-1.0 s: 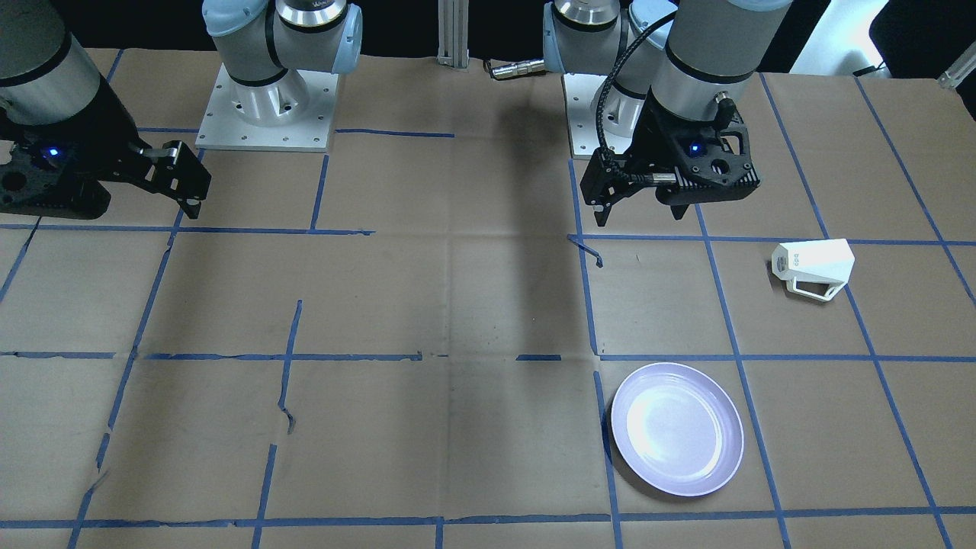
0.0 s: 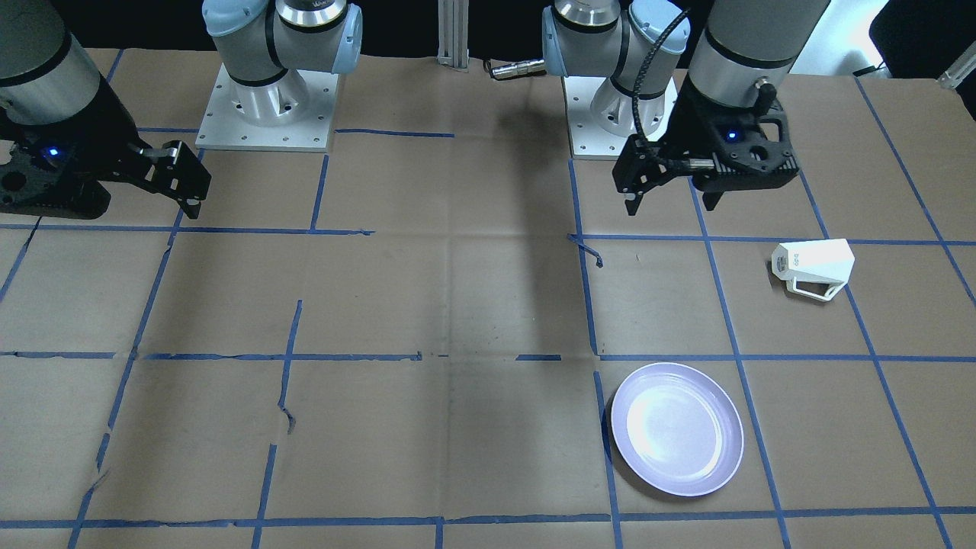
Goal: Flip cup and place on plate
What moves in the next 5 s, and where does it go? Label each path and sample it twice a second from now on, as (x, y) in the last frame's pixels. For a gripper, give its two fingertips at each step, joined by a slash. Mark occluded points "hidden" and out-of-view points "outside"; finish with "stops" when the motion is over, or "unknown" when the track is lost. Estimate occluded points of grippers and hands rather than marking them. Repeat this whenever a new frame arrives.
white angular cup with handle: (813, 267) (813, 267) (813, 267) (813, 267) (813, 267) (813, 267) (813, 267) (813, 267) (813, 267) (831, 254) (854, 236)
robot's left gripper: (704, 207)/(634, 212) (842, 191)/(771, 190) outside/(920, 163) outside/(954, 163) (949, 214)/(914, 195) (884, 243)/(876, 221) (844, 254)/(848, 230) (827, 255)/(837, 232) (823, 249)/(826, 243) (829, 244)/(829, 242) (864, 219)/(865, 218)

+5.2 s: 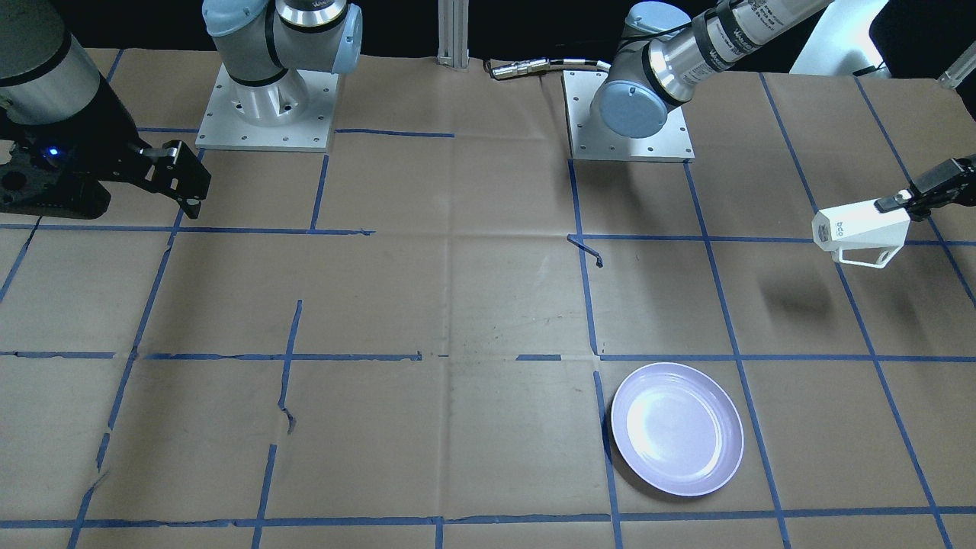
white angular cup with handle: (862, 230) (861, 234) (828, 280) (796, 327) (763, 372) (729, 412) (709, 430) (702, 427) stops
robot's left gripper: (875, 210)/(876, 208) (884, 198)/(885, 196) (854, 218)/(854, 216) (789, 291)/(787, 291) (731, 346)/(728, 346) (703, 379)/(700, 379) (679, 417)/(676, 416) (670, 416)/(667, 416) (702, 417)/(656, 409) (737, 343)/(667, 332) (723, 241)/(650, 238)

